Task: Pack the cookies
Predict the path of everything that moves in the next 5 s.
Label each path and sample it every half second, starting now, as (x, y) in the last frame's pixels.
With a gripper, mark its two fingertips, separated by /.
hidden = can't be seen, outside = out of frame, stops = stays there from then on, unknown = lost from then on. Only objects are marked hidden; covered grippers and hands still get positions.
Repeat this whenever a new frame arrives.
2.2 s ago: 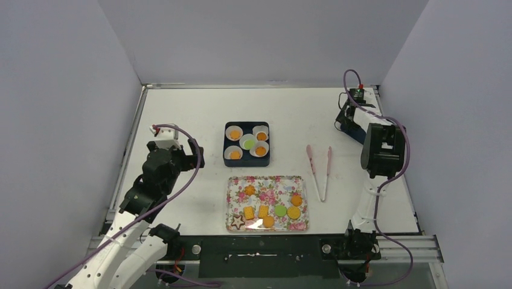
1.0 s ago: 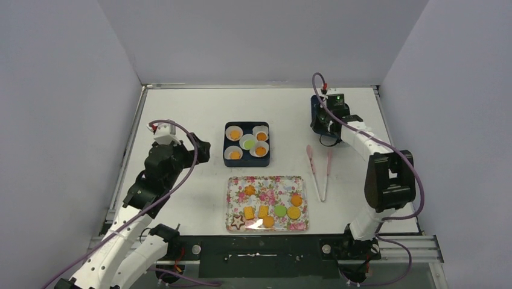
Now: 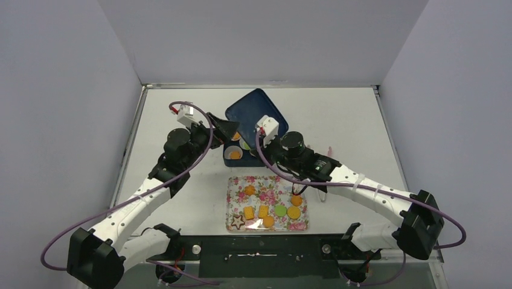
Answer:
dark blue tin lid: (257, 117) (245, 124) (223, 125) (216, 132) (214, 131) (215, 126) (236, 109) (233, 121) (243, 125) (241, 136) (242, 137)
robot's left gripper: (225, 128)/(239, 122) (226, 133)/(228, 131) (207, 137)/(207, 136) (199, 144)/(199, 144) (196, 144)/(198, 142) (179, 141)/(190, 129) (178, 133)/(195, 122) (189, 134)/(204, 124) (199, 141)/(213, 132) (207, 142)/(219, 135) (216, 147)/(227, 141)
robot's right gripper: (253, 149)/(253, 149) (243, 159)/(243, 159) (229, 172)/(239, 154) (221, 173)/(228, 156) (221, 158)/(222, 156) (225, 148)/(227, 146) (243, 124)/(245, 124) (244, 131)/(245, 131) (255, 132)/(255, 132) (255, 141)/(255, 142) (257, 142)/(258, 145)

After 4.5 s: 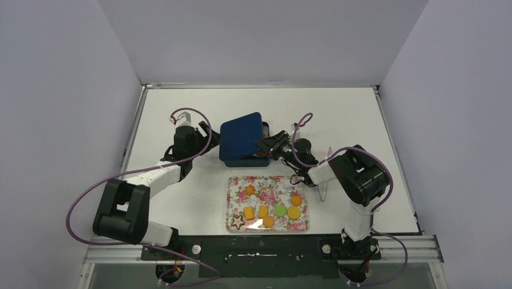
dark blue tin lid: (241, 137) (242, 137) (246, 139) (246, 138) (248, 139) (249, 140) (248, 140) (248, 140) (245, 140) (235, 146) (236, 146)
dark blue cookie tin with paper cups: (246, 144) (246, 144) (246, 144) (248, 144) (248, 144) (249, 144) (248, 144) (248, 144) (245, 144) (235, 149) (236, 149)
robot's left gripper: (207, 143)/(220, 135) (217, 147)/(228, 142) (223, 145)/(233, 140) (225, 147)/(235, 142) (226, 146)/(236, 142) (227, 146)/(238, 142) (225, 145)/(236, 141) (223, 136)/(233, 131) (227, 137)/(237, 132) (209, 125)/(226, 119) (201, 151)/(216, 140)
robot's right gripper: (255, 141)/(256, 142) (257, 143)/(258, 145) (258, 143)/(265, 149) (258, 144)/(271, 147) (265, 143)/(278, 147) (266, 153)/(272, 156) (270, 152)/(272, 155) (269, 135)/(276, 140) (259, 141)/(268, 146) (245, 160)/(255, 162) (263, 129)/(276, 131)

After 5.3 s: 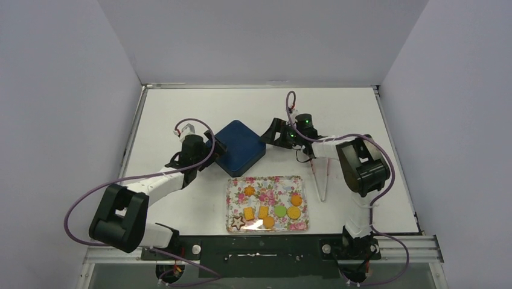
dark blue tin lid: (238, 146) (238, 144) (238, 142) (236, 143) (238, 145) (240, 147) (240, 146) (242, 140) (243, 137) (244, 135) (245, 131)
dark blue cookie tin with paper cups: (238, 149) (238, 147) (238, 146) (236, 147) (238, 149) (240, 150) (240, 149) (242, 143) (243, 140) (244, 138) (245, 136)
robot's left gripper: (211, 157)/(225, 146) (216, 152)/(231, 143) (216, 146)/(232, 138) (222, 130)/(239, 125) (203, 121)/(221, 113) (207, 161)/(222, 149) (224, 164)/(233, 155) (236, 154)/(244, 146) (235, 156)/(242, 146) (239, 158)/(244, 152) (243, 153)/(245, 151)
robot's right gripper: (259, 139)/(272, 142) (259, 146)/(264, 148) (260, 146)/(263, 148) (242, 170)/(244, 171) (264, 150)/(272, 152) (265, 150)/(273, 154) (249, 161)/(257, 165) (252, 145)/(260, 149) (249, 149)/(258, 155) (247, 153)/(254, 159) (250, 150)/(255, 155)

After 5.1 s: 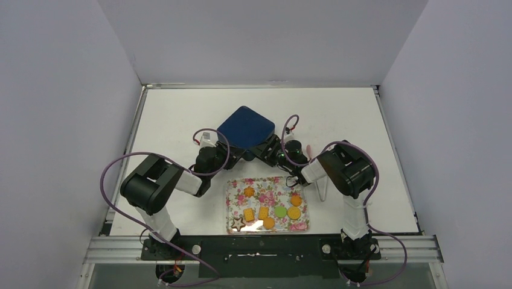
dark blue tin lid: (246, 130) (238, 129) (234, 132) (237, 133) (237, 133) (236, 129) (238, 129) (237, 129) (237, 130) (241, 132) (243, 134)
dark blue cookie tin with paper cups: (246, 135) (238, 134) (234, 136) (236, 137) (237, 138) (236, 134) (237, 133) (237, 133) (237, 134) (241, 137) (243, 139)
robot's left gripper: (244, 153)/(245, 150) (247, 164)/(248, 163) (231, 164)/(239, 155) (200, 148)/(212, 137) (209, 149)/(220, 141) (213, 146)/(223, 139) (211, 145)/(223, 137) (211, 133)/(221, 126) (214, 141)/(225, 135) (216, 141)/(226, 135) (219, 151)/(232, 143)
robot's right gripper: (250, 150)/(255, 154) (249, 148)/(253, 152) (250, 148)/(254, 150) (253, 147)/(262, 152) (250, 151)/(258, 156) (255, 156)/(256, 157) (257, 151)/(263, 156) (254, 140)/(261, 146) (256, 142)/(258, 144) (258, 141)/(259, 141) (269, 144)/(282, 148)

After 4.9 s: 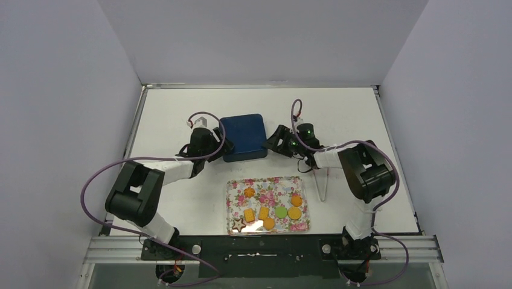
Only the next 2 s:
robot's left gripper: (222, 150)/(232, 144) (195, 139)/(211, 128) (157, 142)/(179, 135) (149, 159)/(172, 153) (139, 162)/(162, 153)
robot's right gripper: (264, 145)/(273, 148) (300, 125)/(320, 129) (339, 133)/(364, 139) (361, 144)/(388, 153) (362, 145)/(390, 154)

